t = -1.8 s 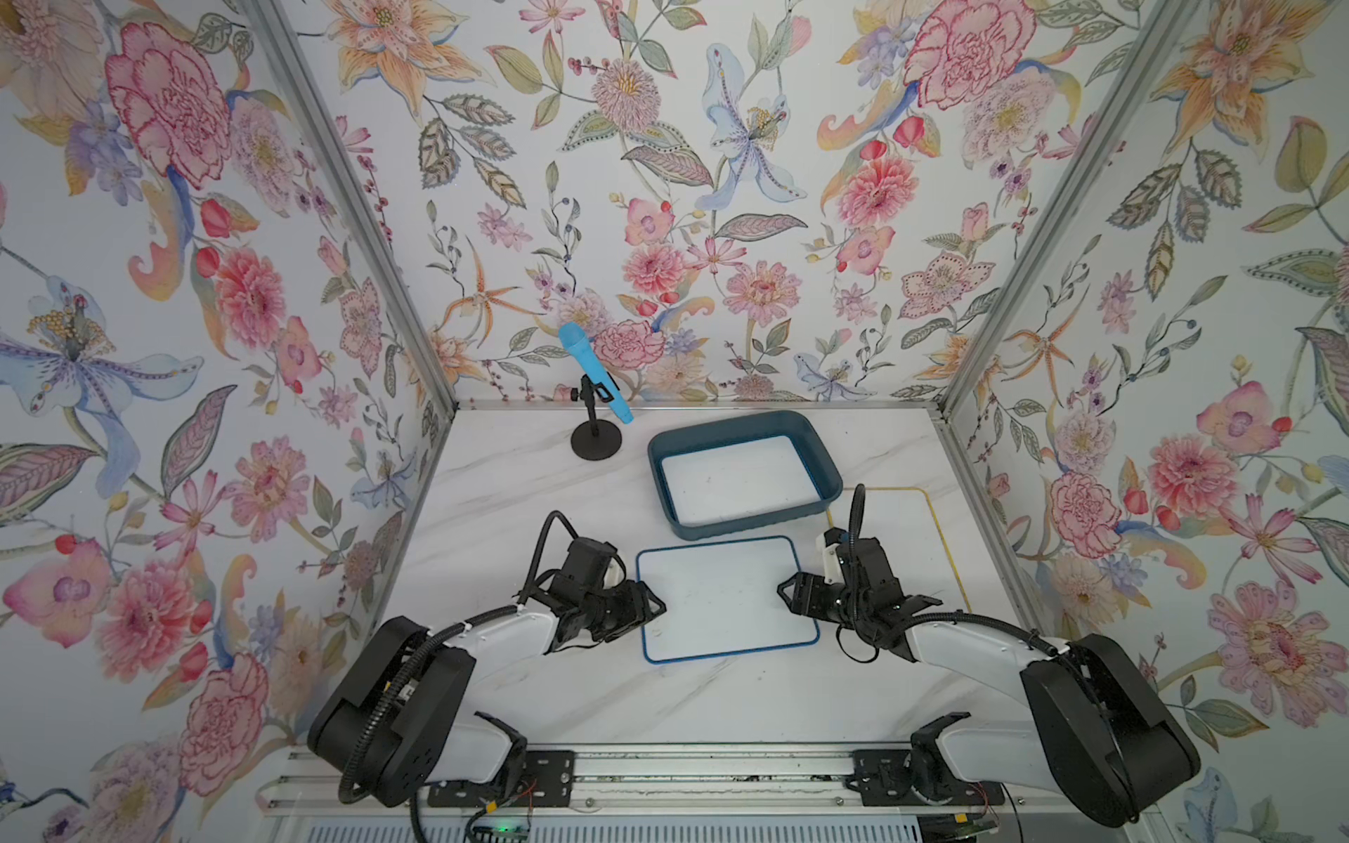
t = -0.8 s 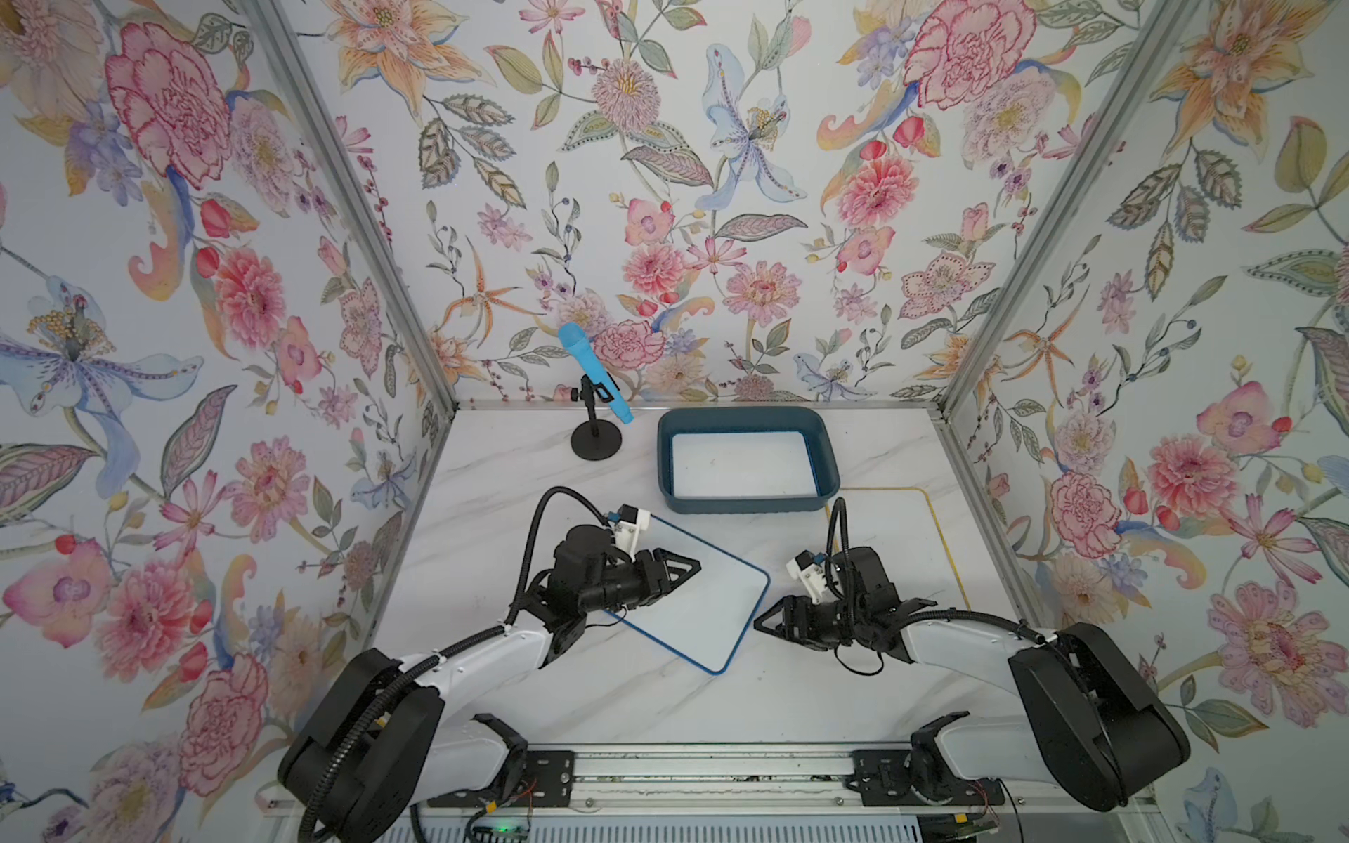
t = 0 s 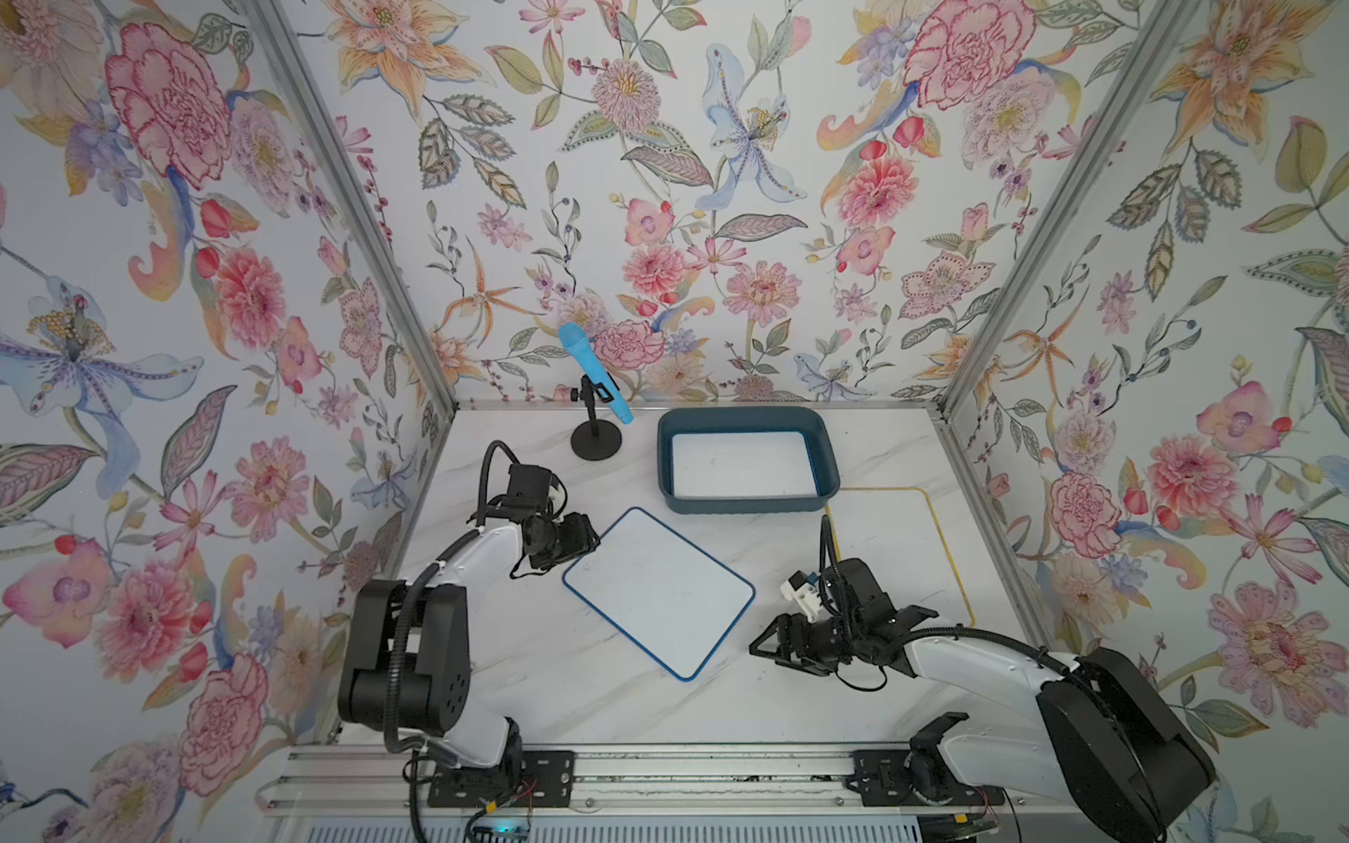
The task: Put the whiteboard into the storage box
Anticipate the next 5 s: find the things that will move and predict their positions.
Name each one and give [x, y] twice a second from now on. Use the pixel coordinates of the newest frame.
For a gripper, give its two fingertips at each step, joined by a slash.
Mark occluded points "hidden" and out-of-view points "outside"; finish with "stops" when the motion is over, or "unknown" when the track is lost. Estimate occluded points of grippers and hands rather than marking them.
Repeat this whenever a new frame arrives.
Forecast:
blue-framed whiteboard: [660, 590] [662, 592] [670, 596] [667, 596] [664, 596] [666, 595] [682, 585] [708, 580] [730, 583] [734, 588] [737, 593]
robot's left gripper: [571, 551]/[598, 541] [571, 567]/[599, 559] [609, 611]/[635, 601] [604, 583]/[627, 571] [559, 598]/[589, 587] [570, 597]/[599, 587] [602, 594]/[629, 587] [628, 579]/[648, 562] [663, 629]/[684, 612] [709, 614]/[725, 598] [685, 597]/[705, 586]
robot's right gripper: [751, 649]/[775, 660] [717, 648]/[742, 660] [719, 632]/[743, 645] [732, 621]/[757, 632] [723, 620]/[751, 631] [718, 615]/[747, 627] [734, 600]/[765, 614] [754, 587]/[787, 596] [770, 562]/[803, 567] [716, 602]/[740, 602] [734, 612]/[757, 619]

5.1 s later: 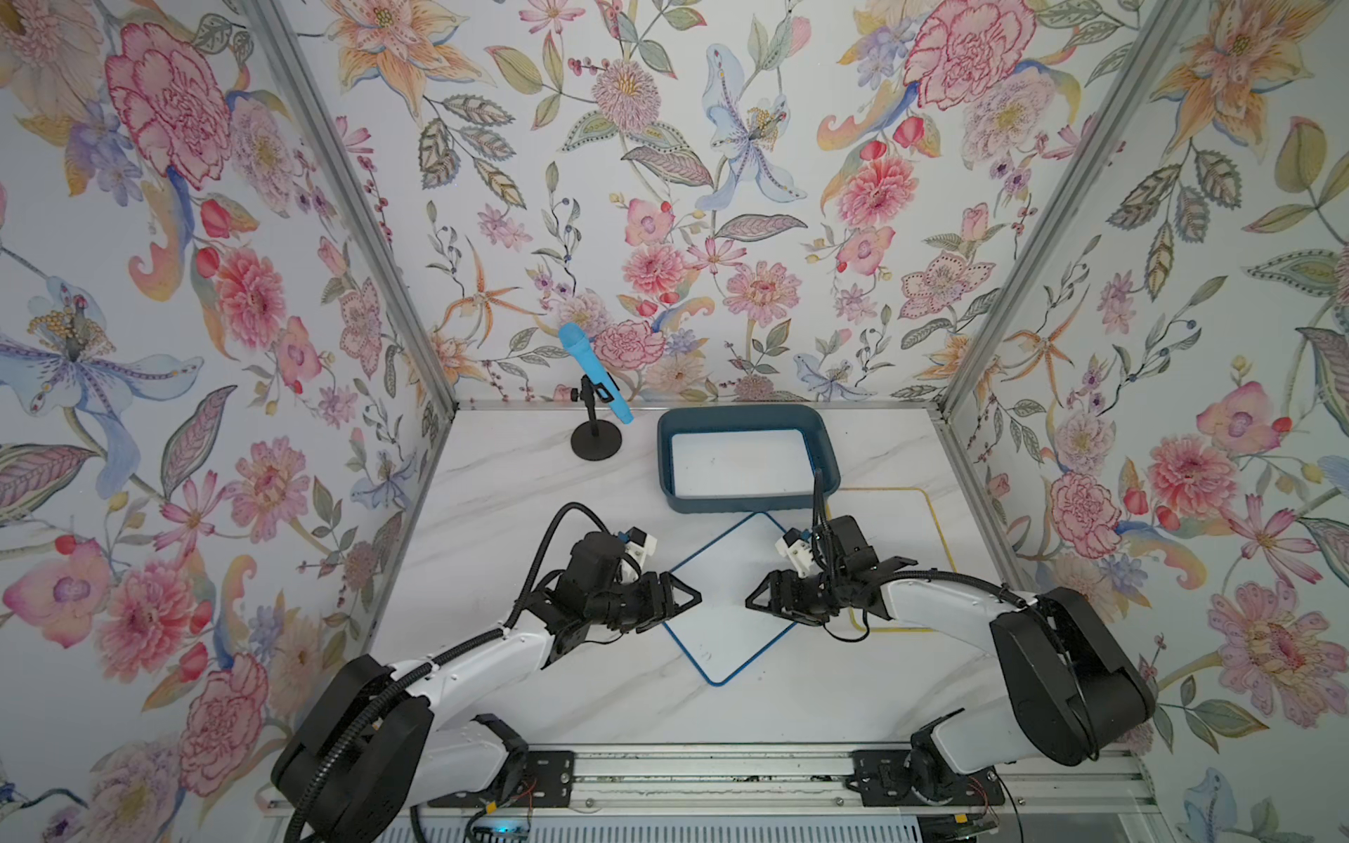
blue-framed whiteboard: [738, 594] [738, 594] [738, 594] [733, 596] [727, 590] [720, 585] [715, 581] [712, 574] [713, 557] [673, 545] [632, 550]
robot's left gripper: [679, 606]/[698, 596] [670, 648]/[688, 636] [675, 652]/[692, 639] [676, 654]/[695, 641] [656, 624]/[676, 612] [639, 586]/[662, 577] [633, 589]/[657, 581] [632, 589]/[655, 576] [634, 565]/[655, 551] [681, 511]/[694, 502] [690, 563]/[704, 553]
robot's right gripper: [747, 602]/[773, 610] [776, 544]/[805, 554] [786, 533]/[819, 540] [776, 550]/[805, 554] [780, 577]/[811, 580] [770, 602]/[801, 607] [762, 587]/[790, 593] [759, 575]/[786, 580] [759, 573]/[786, 578] [735, 587]/[759, 591] [728, 618]/[746, 623]

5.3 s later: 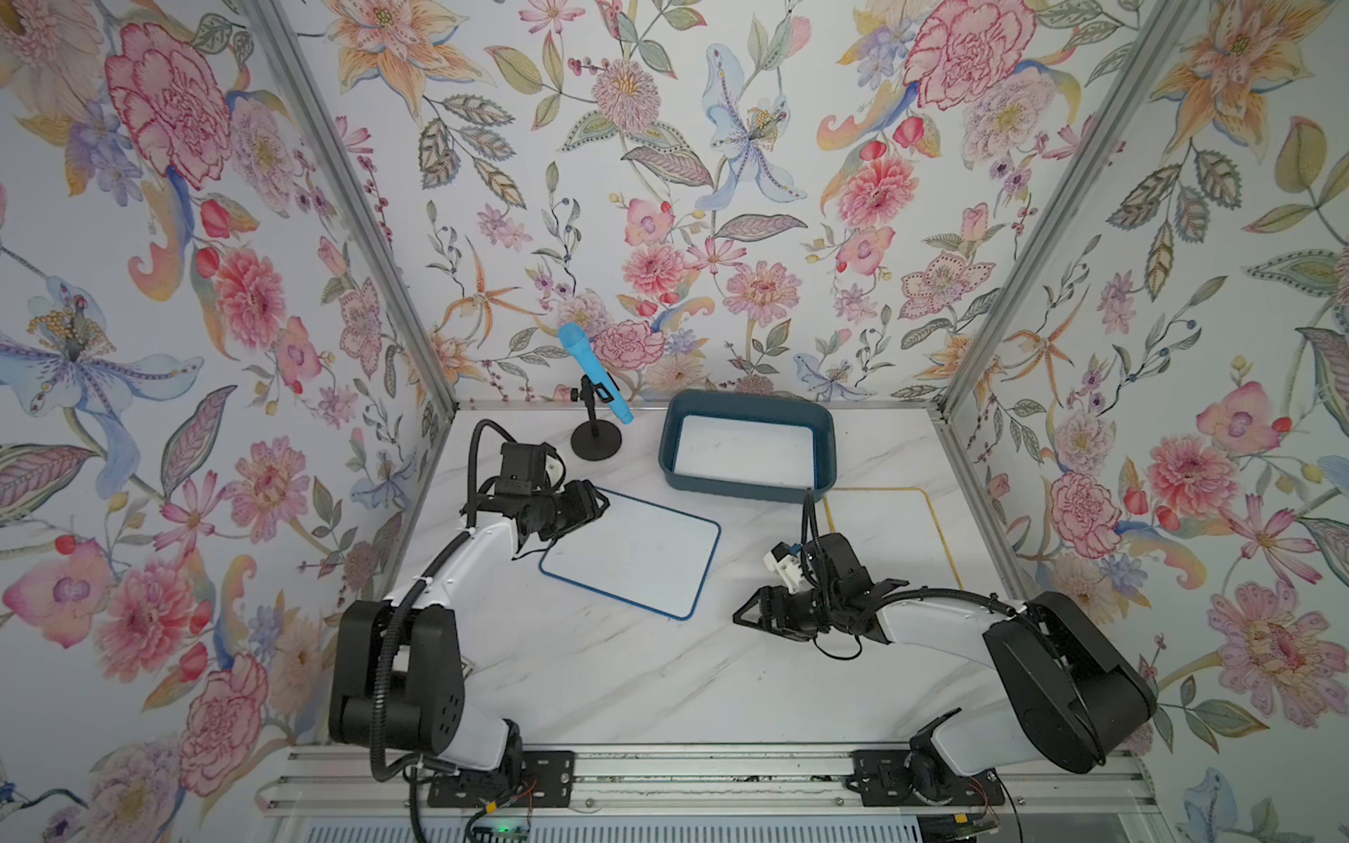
blue-framed whiteboard: [632, 550] [632, 550] [642, 550] [659, 549] [680, 544] [684, 548] [671, 551] [674, 562] stops
robot's left gripper: [584, 515]/[608, 503] [525, 538]/[555, 528] [553, 558]/[584, 550] [582, 568]/[610, 559] [612, 585]/[636, 567] [624, 595]/[642, 573] [647, 588]/[661, 575] [646, 598]/[652, 595] [633, 595]/[639, 592] [617, 622]/[635, 612] [621, 608]/[624, 606]
robot's right gripper: [735, 617]/[758, 625] [710, 593]/[737, 604] [692, 576]/[720, 588] [709, 562]/[736, 573] [727, 541]/[757, 548] [734, 542]/[763, 547] [719, 555]/[748, 559] [732, 575]/[759, 582] [748, 580]/[775, 589] stops

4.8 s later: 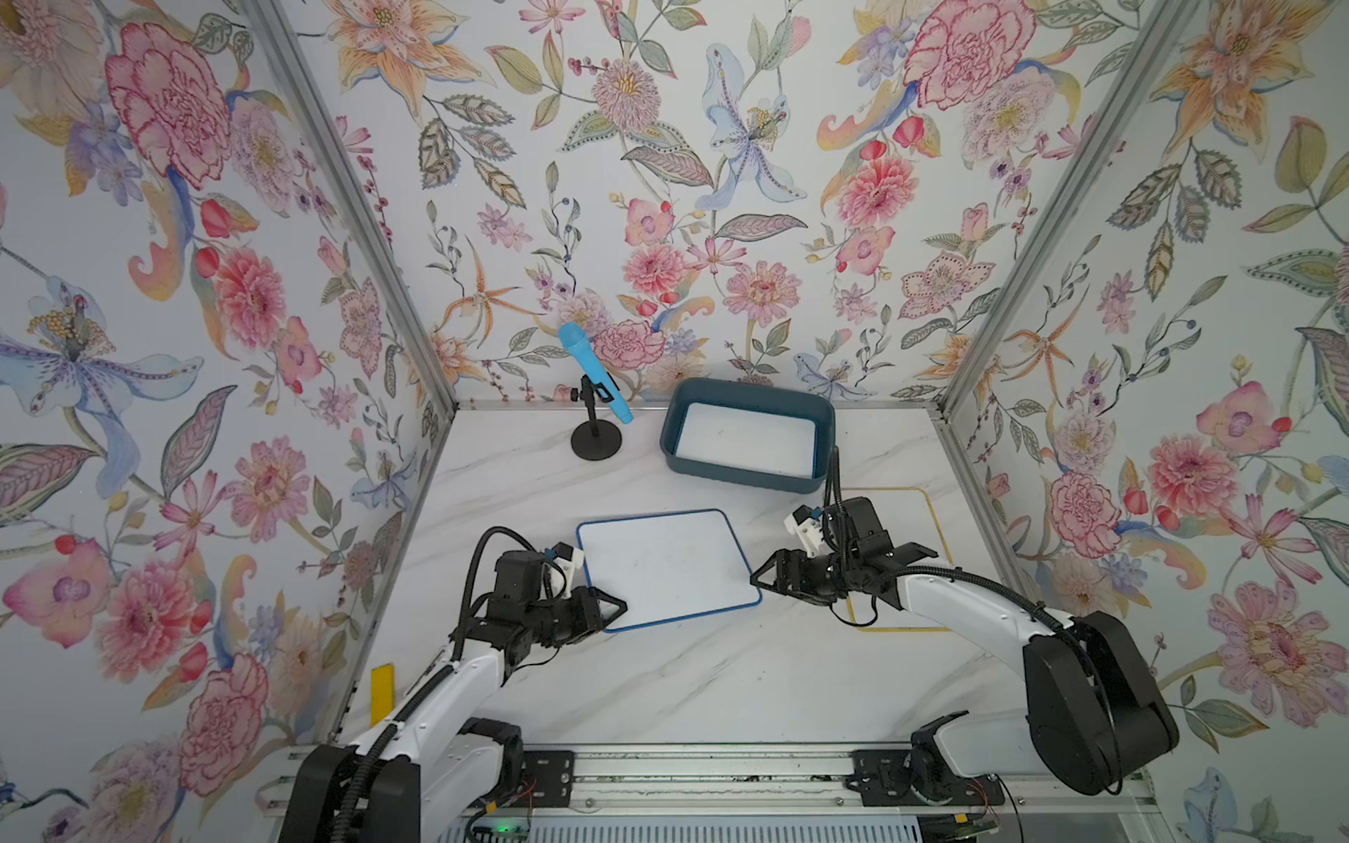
blue-framed whiteboard: [668, 569] [677, 558] [677, 498] [689, 432] [732, 393] [749, 406] [752, 407] [758, 412] [757, 412] [746, 421] [735, 442]
robot's left gripper: [613, 613]/[625, 607] [629, 599]/[630, 599] [626, 544]/[627, 543] [639, 464]/[640, 463] [685, 412]/[686, 412] [700, 424]/[701, 423] [704, 434]/[705, 433] [714, 448]/[721, 447] [718, 455]/[725, 455] [710, 474]/[717, 474] [680, 496]/[694, 497]
robot's right gripper: [752, 579]/[779, 588] [751, 581]/[778, 589] [783, 537]/[810, 545] [822, 489]/[851, 499] [827, 488]/[857, 500] [823, 495]/[852, 507] [819, 502]/[847, 515] [819, 507]/[847, 520] [825, 502]/[854, 515] [812, 489]/[844, 500] [814, 490]/[846, 501]

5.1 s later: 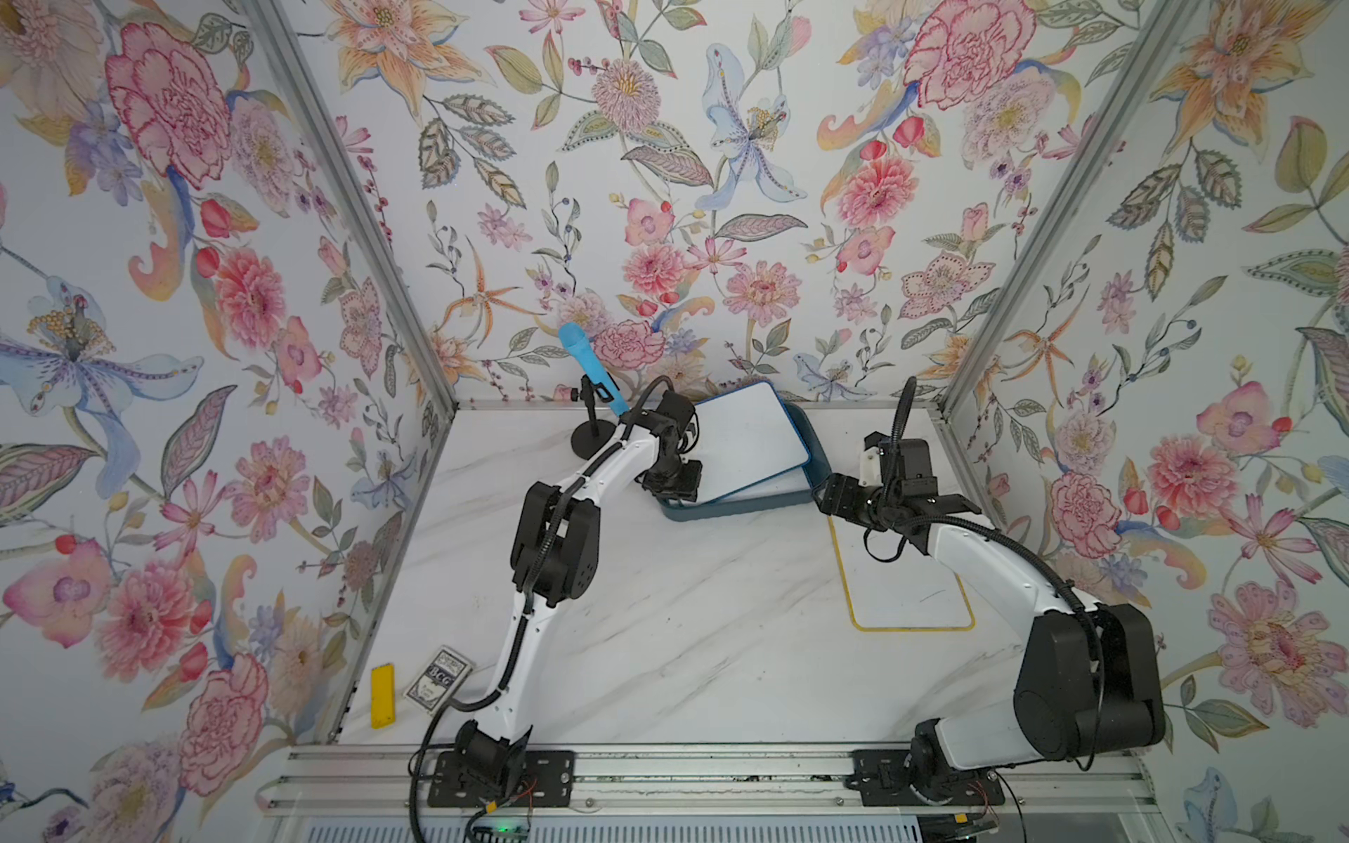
yellow-framed whiteboard: [898, 556] [898, 556] [898, 556] [898, 556] [898, 556] [898, 556] [898, 556] [890, 553] [854, 542] [830, 544] [830, 544]
robot's left gripper: [677, 495]/[693, 497] [675, 480]/[692, 481] [673, 463]/[695, 466] [638, 589]/[659, 589] [645, 595]/[666, 594] [651, 597]/[670, 595] [651, 601]/[670, 599] [652, 600]/[671, 598] [654, 598]/[672, 596] [656, 599]/[675, 595] [674, 600]/[692, 595]
robot's right gripper: [814, 491]/[846, 502] [816, 493]/[848, 504] [877, 496]/[911, 516] [948, 533]/[988, 567] [938, 558]/[977, 587] [918, 568]/[955, 592] [942, 562]/[981, 591] [932, 572]/[970, 599] [852, 582]/[893, 597] [764, 627]/[804, 624] [829, 532]/[869, 542]

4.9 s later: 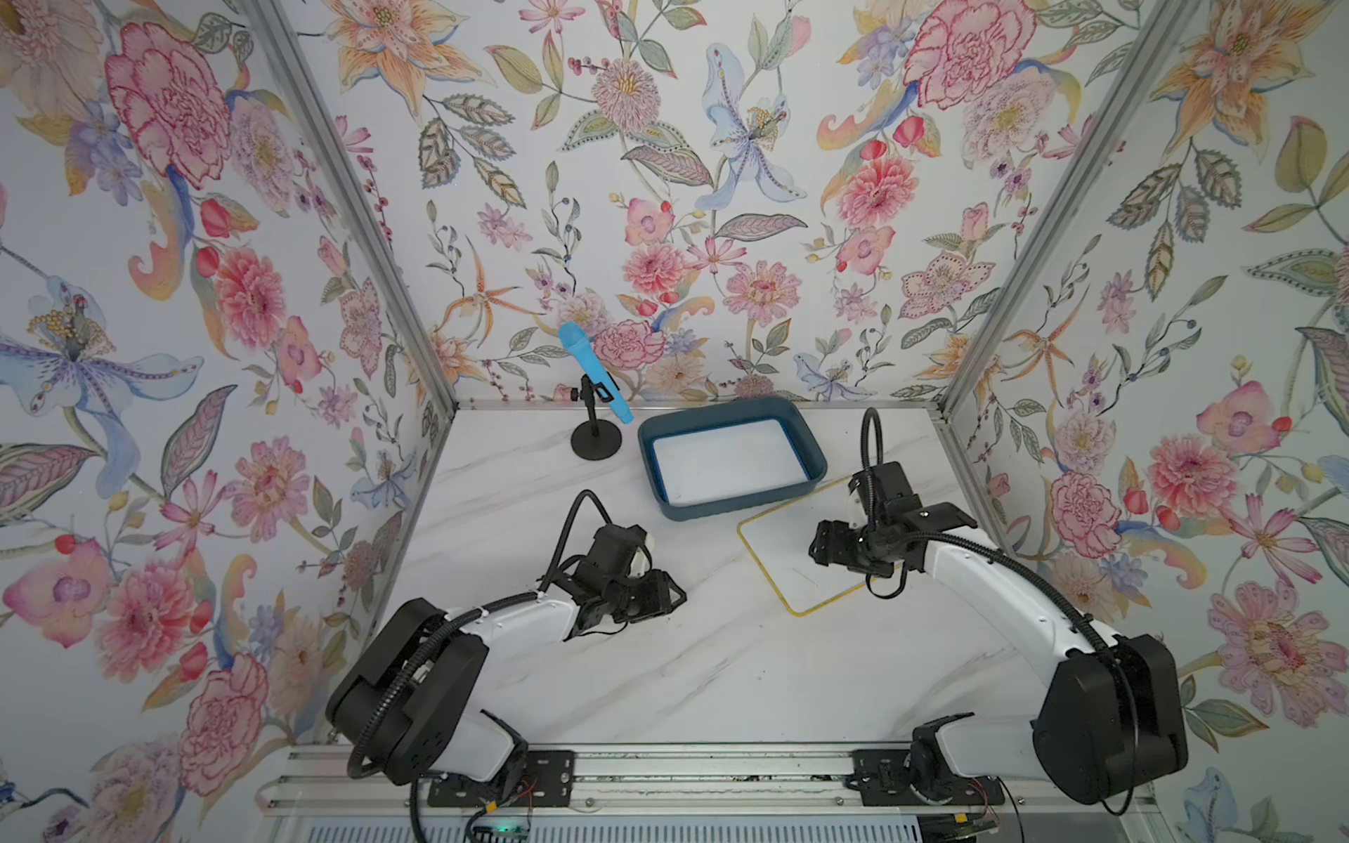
yellow-framed whiteboard: [830, 544] [830, 544] [830, 544] [814, 550] [785, 562] [756, 573] [750, 575] [755, 574] [755, 573] [748, 574] [741, 575]
robot's left gripper: [667, 602]/[685, 597] [702, 586]/[720, 581] [718, 587]/[735, 581] [739, 588]/[754, 581] [725, 605]/[739, 597] [673, 592]/[692, 584] [663, 588]/[683, 582] [672, 582]/[693, 577] [675, 594]/[696, 585] [676, 573]/[694, 561] [670, 601]/[686, 588]
robot's right gripper: [810, 552]/[850, 561] [902, 497]/[941, 513] [874, 510]/[907, 524] [860, 526]/[892, 537] [837, 555]/[872, 561] [803, 585]/[837, 589] [806, 569]/[839, 580] [799, 570]/[832, 577] [794, 560]/[825, 565] stops

